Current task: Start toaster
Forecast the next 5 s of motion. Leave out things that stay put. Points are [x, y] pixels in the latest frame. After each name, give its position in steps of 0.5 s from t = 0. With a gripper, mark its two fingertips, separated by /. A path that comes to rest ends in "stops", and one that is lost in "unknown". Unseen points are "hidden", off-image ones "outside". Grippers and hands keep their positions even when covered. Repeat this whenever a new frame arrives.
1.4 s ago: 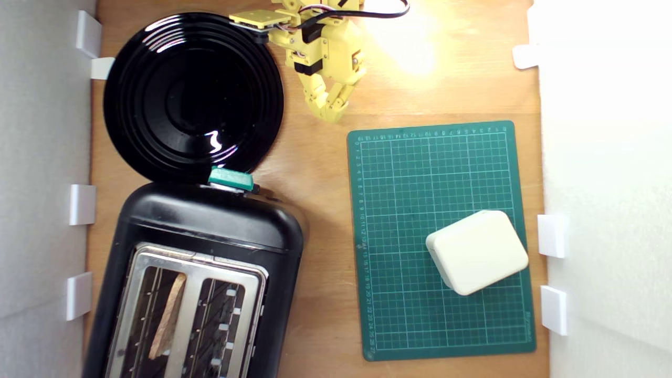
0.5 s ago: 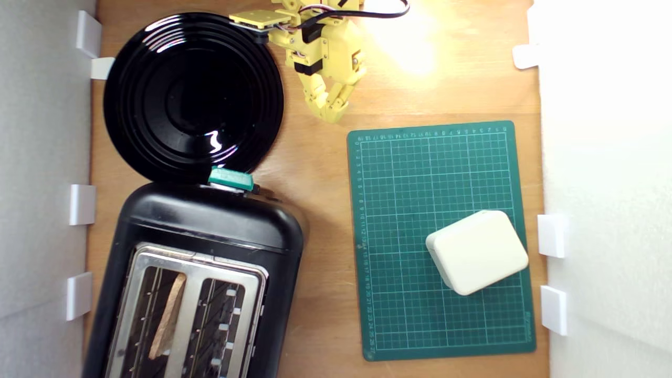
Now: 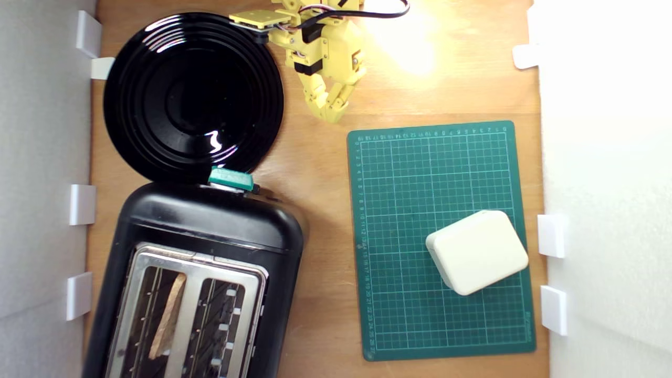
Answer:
yellow gripper: [320, 116]/[330, 120] [320, 116]/[330, 120] [320, 116]/[330, 120] [320, 116]/[330, 120] [320, 116]/[330, 120] [320, 116]/[330, 120] [284, 116]/[294, 120] [247, 116]/[258, 121] [221, 135]/[233, 138] [212, 160]/[224, 164] [212, 177]/[224, 181]

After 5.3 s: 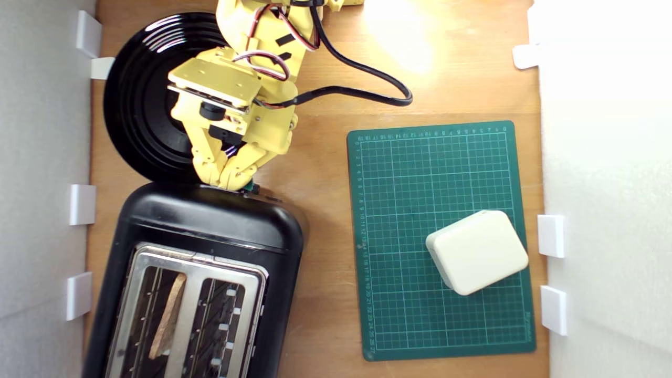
green toaster lever: [231, 180] [234, 180] [238, 181] [241, 182] [244, 183] hidden hidden hidden hidden [245, 183] [245, 183]
yellow gripper: [213, 184]/[225, 187] [220, 184]/[231, 188] [226, 184]/[237, 188] [232, 185]/[243, 189] [239, 187]/[249, 190] [237, 189]/[247, 193] [236, 190]/[247, 193] [236, 190]/[247, 193] [238, 184]/[248, 188] [240, 175]/[250, 179] [240, 173]/[251, 176]

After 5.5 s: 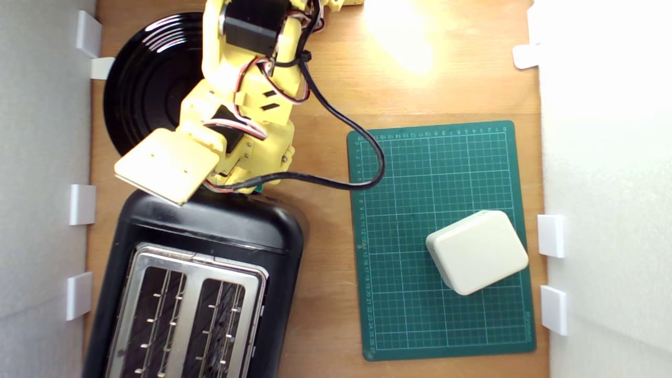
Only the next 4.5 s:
yellow gripper: [237, 174]/[249, 178] [256, 160]/[269, 165] [287, 103]/[298, 106] [304, 105]/[315, 107] [313, 113]/[323, 116] [317, 117]/[327, 120] stops

